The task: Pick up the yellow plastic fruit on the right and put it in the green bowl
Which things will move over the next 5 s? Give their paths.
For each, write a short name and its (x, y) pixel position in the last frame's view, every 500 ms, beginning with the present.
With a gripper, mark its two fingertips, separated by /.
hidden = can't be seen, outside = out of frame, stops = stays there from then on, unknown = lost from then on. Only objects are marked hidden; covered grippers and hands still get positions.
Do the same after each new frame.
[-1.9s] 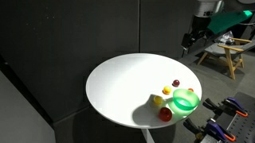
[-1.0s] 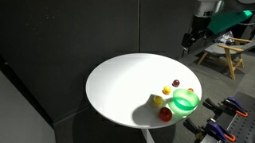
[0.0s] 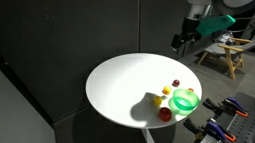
gripper: (190, 49)/(176, 54) (182, 52)/(169, 56) (175, 54)/(162, 57) (174, 57)/(162, 61) (175, 61)/(163, 65) (176, 66)/(164, 69) (175, 69)/(164, 71) (177, 70)/(165, 72) (177, 70)/(166, 73) stops

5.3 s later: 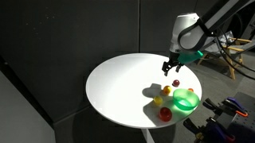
gripper: (177, 72)/(166, 76) (176, 75)/(166, 78) (177, 78)/(167, 81) (175, 79)/(165, 82) (174, 80)/(164, 84) (176, 82)/(166, 86) (176, 83)/(166, 86) (174, 83)/(164, 87) (174, 85)/(164, 89) (173, 86)/(164, 89) (171, 87)/(165, 89)

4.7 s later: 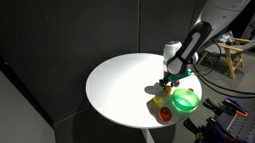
yellow-orange plastic fruit: (167, 89) (167, 88) (166, 86) (167, 82) (169, 81) (174, 82) (178, 83) (183, 86) (186, 89) (186, 89) (187, 91)
gripper: (172, 87)/(165, 89) (171, 87)/(164, 89) (170, 83)/(164, 86) (170, 80)/(164, 82) (173, 77)/(166, 80) (176, 77)/(169, 80) (181, 80)/(174, 83) (187, 82)/(180, 86) (191, 86)/(184, 90) (190, 86)/(183, 89) (192, 87)/(185, 91)

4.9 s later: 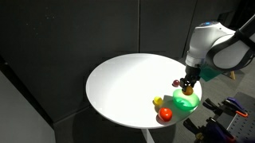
yellow-orange plastic fruit: (188, 91) (185, 97) (183, 104) (180, 102) stops
gripper: (192, 87)/(184, 91) (193, 90)/(186, 94) (196, 89)/(185, 95) (197, 88)/(185, 94) (196, 87)/(184, 92) (195, 83)/(183, 88) (200, 79)/(188, 85) (204, 74)/(192, 80) (205, 69)/(194, 75) (207, 67)/(195, 73) (207, 67)/(195, 72)

